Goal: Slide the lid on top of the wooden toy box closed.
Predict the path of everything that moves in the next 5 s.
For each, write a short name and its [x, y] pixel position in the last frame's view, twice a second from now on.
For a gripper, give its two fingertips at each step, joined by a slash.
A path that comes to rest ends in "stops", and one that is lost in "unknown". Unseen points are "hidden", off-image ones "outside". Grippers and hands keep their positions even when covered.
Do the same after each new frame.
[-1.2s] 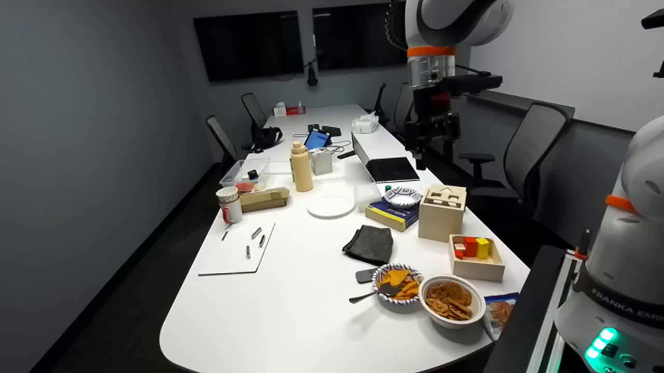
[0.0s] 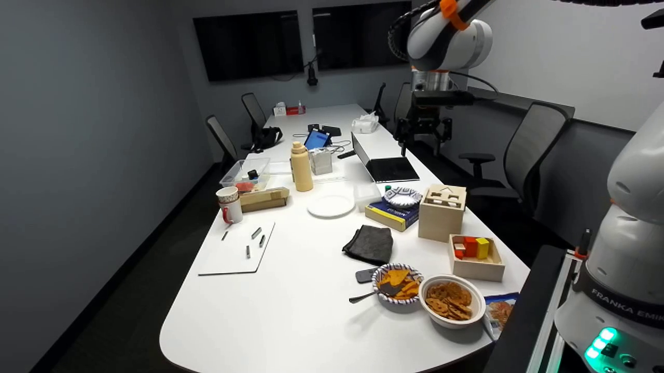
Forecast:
gripper: [435, 156]/[405, 156] [434, 166]/[405, 164] [451, 171]/[426, 168] [461, 181]/[438, 178] [460, 190]/[440, 187] [459, 196]/[439, 193] [458, 201]/[438, 198] [455, 203]/[436, 201] [455, 208]/[436, 205] [455, 210]/[435, 208] [454, 214]/[434, 211]

